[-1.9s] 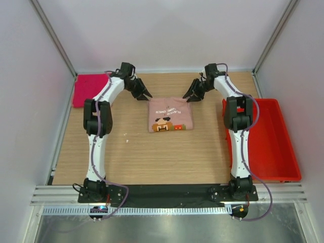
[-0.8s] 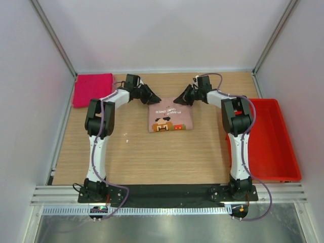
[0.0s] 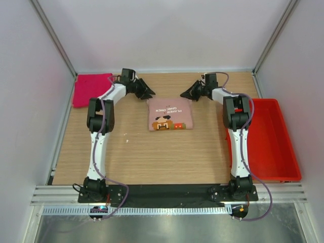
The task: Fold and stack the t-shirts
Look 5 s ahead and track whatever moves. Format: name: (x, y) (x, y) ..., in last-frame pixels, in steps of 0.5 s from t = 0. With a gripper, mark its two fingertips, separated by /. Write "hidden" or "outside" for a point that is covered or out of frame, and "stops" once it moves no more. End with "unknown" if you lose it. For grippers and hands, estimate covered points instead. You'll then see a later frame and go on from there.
folded pink t-shirt with pixel print: (171, 114) (171, 114) (170, 115) (170, 115) (170, 115) (170, 115) (169, 116) (167, 116) (146, 113) (120, 102) (103, 92)
robot's left gripper: (153, 96)/(155, 94) (141, 96)/(149, 91) (136, 111)/(148, 106) (137, 107)/(149, 103) (142, 103)/(153, 99) (151, 105)/(161, 102) (158, 105)/(159, 105) (151, 107)/(151, 107) (132, 99)/(133, 99) (112, 84)/(112, 84) (100, 72)/(100, 72)
robot's right gripper: (182, 96)/(182, 96) (189, 99)/(192, 101) (181, 105)/(186, 107) (182, 114)/(187, 115) (188, 111)/(194, 113) (189, 112)/(195, 114) (189, 112)/(195, 114) (190, 110)/(195, 112) (184, 114)/(190, 116) (183, 116)/(189, 118) (183, 116)/(189, 118)

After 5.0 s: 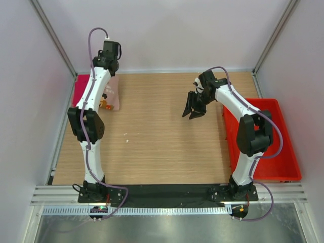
folded pink t-shirt with pixel print: (102, 92) (99, 89) (93, 87) (93, 88) (97, 87) (97, 88) (95, 90) (93, 91) (91, 92) stops
robot's left gripper: (100, 72)/(100, 72) (97, 67)/(97, 67) (90, 64)/(91, 64) (91, 64)/(92, 64) (96, 66)/(96, 66) (95, 65)/(95, 65) (94, 69)/(95, 69) (91, 69)/(91, 69) (86, 72)/(86, 73) (80, 79)/(84, 79) (68, 71)/(82, 70)

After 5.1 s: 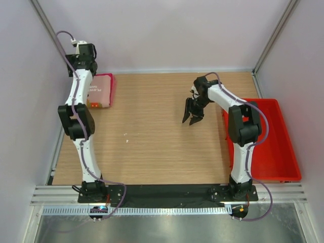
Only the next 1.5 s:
robot's left gripper: (71, 73)/(87, 71) (122, 112)/(138, 108) (130, 140)/(138, 136) (136, 145)/(138, 142)
robot's right gripper: (183, 122)/(190, 124) (184, 131)/(198, 135) (189, 149)/(198, 153) (192, 151)/(197, 154)

